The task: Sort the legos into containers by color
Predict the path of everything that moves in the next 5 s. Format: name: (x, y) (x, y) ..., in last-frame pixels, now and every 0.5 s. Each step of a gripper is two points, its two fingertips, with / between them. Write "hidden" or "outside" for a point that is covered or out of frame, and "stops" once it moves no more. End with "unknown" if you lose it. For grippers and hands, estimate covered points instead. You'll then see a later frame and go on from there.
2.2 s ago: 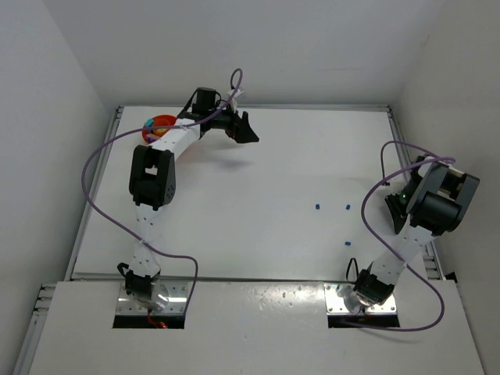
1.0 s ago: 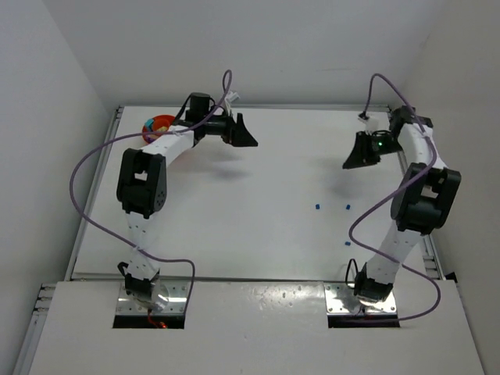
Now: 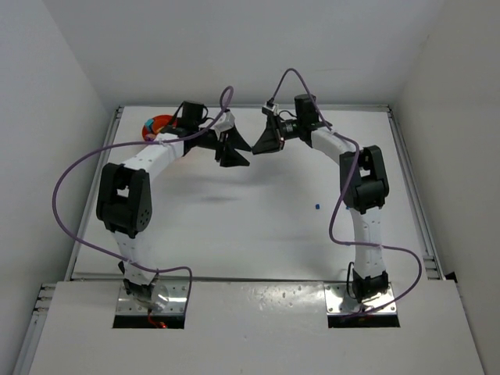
robot's left gripper: (251, 150)/(249, 163) (247, 148)/(247, 159) (245, 144)/(245, 156) (246, 144)/(247, 153) (247, 144)/(247, 153) (248, 146)/(248, 148) (224, 126)/(225, 129) (161, 94)/(164, 95) (163, 106)/(165, 106) (166, 116)/(168, 116) (164, 116)/(171, 116)
robot's right gripper: (253, 151)/(253, 152) (247, 153)/(247, 154) (247, 153)/(247, 154) (246, 152)/(246, 153) (246, 152)/(246, 153) (246, 149)/(246, 152) (262, 136)/(261, 143) (285, 136)/(283, 146) (309, 147)/(325, 153) (315, 153)/(334, 156) (316, 154)/(335, 156)

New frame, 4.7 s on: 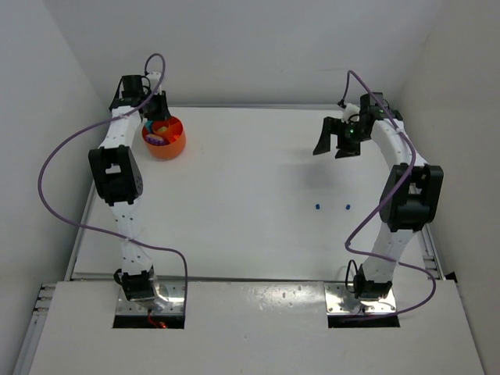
robot's left gripper: (165, 116)/(169, 116) (164, 115)/(171, 116) (186, 80)/(197, 86) (205, 107)/(215, 113) (207, 106)/(217, 112) (207, 104)/(218, 109) (207, 104)/(218, 109) (209, 104)/(219, 110) (214, 133)/(225, 134) (247, 147)/(254, 160) (258, 150)/(262, 165)
robot's right gripper: (315, 153)/(335, 156) (318, 156)/(336, 157) (325, 202)/(335, 196) (337, 229)/(344, 220) (347, 248)/(352, 238) (349, 246)/(353, 237) (347, 245)/(349, 239) (342, 240)/(342, 240) (301, 176)/(301, 176) (280, 158)/(280, 158) (273, 160)/(273, 160)

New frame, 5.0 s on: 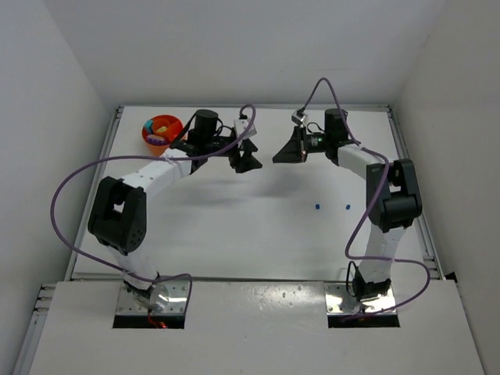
robot's left gripper: (257, 150)/(261, 165) (269, 156)/(271, 169) (272, 159)/(273, 163) (273, 159)/(274, 163) (244, 147)/(245, 150) (174, 95)/(177, 96) (168, 115)/(171, 115) (164, 116)/(168, 117) (159, 115)/(169, 117) (171, 97)/(188, 104) (219, 108)/(230, 124)
robot's right gripper: (274, 160)/(274, 160) (271, 162)/(271, 162) (271, 162)/(271, 162) (271, 160)/(271, 162) (283, 150)/(283, 156) (298, 146)/(311, 145) (308, 158)/(323, 155) (308, 159)/(323, 155) (309, 161)/(324, 156) (333, 189)/(341, 185) (344, 210)/(349, 203)

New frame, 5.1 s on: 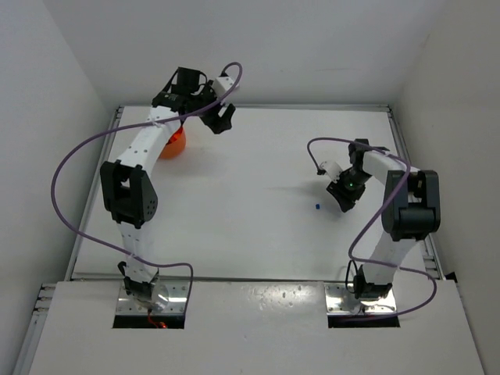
robot's left gripper: (218, 111)/(230, 126) (219, 112)/(231, 128) (220, 113)/(231, 128) (220, 115)/(232, 129) (221, 116)/(233, 131) (221, 116)/(233, 130) (221, 116)/(233, 130) (221, 116)/(233, 130) (223, 117)/(234, 130) (222, 141)/(232, 148) (255, 154)/(261, 167)
robot's right gripper: (344, 211)/(348, 204) (345, 207)/(349, 200) (348, 213)/(351, 207) (349, 214)/(351, 207) (346, 211)/(348, 204) (345, 209)/(346, 202) (346, 209)/(347, 202) (348, 211)/(349, 204) (347, 208)/(348, 207) (294, 169)/(295, 169) (273, 153)/(274, 155)

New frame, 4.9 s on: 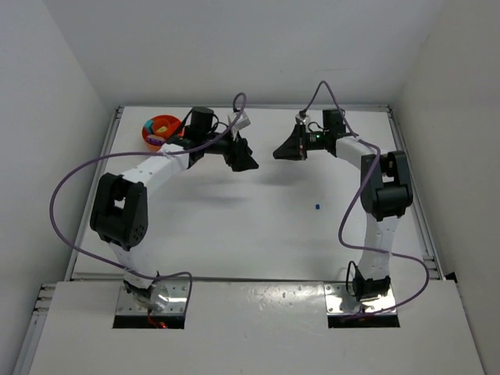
small blue lego: hidden hidden hidden (265, 162) (240, 188) (195, 194) (177, 199) (177, 199) (177, 199) (177, 199) hidden
robot's left gripper: (251, 152)/(257, 165) (261, 151)/(266, 161) (266, 150)/(271, 161) (269, 155)/(270, 158) (233, 139)/(233, 139) (223, 154)/(227, 158) (188, 184)/(197, 189) (168, 189)/(180, 192) (171, 195)/(180, 198) (174, 196)/(177, 198) (180, 184)/(183, 185)
robot's right gripper: (274, 155)/(274, 156) (270, 153)/(270, 154) (266, 158)/(266, 160) (266, 157)/(266, 161) (305, 128)/(303, 139) (306, 143)/(310, 154) (317, 170)/(333, 172) stops

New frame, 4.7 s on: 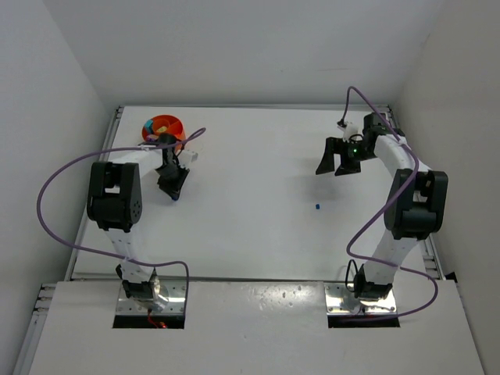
robot's left gripper: (174, 197)/(177, 198) (185, 138)/(188, 139) (186, 109)/(189, 110) (163, 106)/(166, 106) (162, 111)/(166, 111) (161, 116)/(170, 116) (239, 136)/(243, 143) (283, 192)/(282, 200) (306, 194)/(306, 202) (312, 204)/(313, 214) (314, 199)/(316, 210)
robot's right gripper: (317, 173)/(334, 174) (317, 172)/(334, 173) (317, 166)/(334, 166) (312, 165)/(329, 164) (309, 166)/(327, 164) (310, 166)/(328, 164) (328, 167)/(349, 170) (347, 174)/(369, 183) (351, 172)/(373, 181) stops

